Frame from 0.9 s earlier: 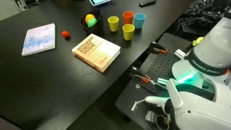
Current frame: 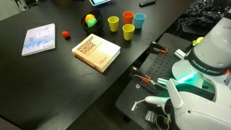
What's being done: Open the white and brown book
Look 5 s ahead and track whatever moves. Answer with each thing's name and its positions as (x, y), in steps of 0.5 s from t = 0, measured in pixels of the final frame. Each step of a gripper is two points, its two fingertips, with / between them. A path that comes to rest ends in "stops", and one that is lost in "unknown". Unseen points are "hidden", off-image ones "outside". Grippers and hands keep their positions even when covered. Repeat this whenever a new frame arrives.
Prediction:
gripper: outside (133, 12)/(121, 17) (122, 29)/(111, 33) (118, 38)/(108, 42) (117, 43)/(109, 48) (114, 46)/(107, 51) (110, 44)/(103, 49) (108, 44)/(102, 49) (106, 41)/(99, 46) (102, 39)/(93, 44) (95, 38)/(85, 43)

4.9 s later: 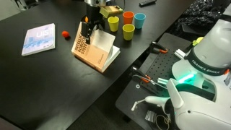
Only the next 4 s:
white and brown book: (95, 49) (94, 50) (92, 53) (85, 63) stops
gripper: (98, 39)/(89, 44) (88, 41)/(76, 46) (81, 47)/(68, 52) (75, 66)/(61, 77) (81, 70)/(69, 80) (79, 73)/(68, 85) (80, 80)/(71, 93) (80, 84)/(72, 97) (76, 85)/(66, 98)

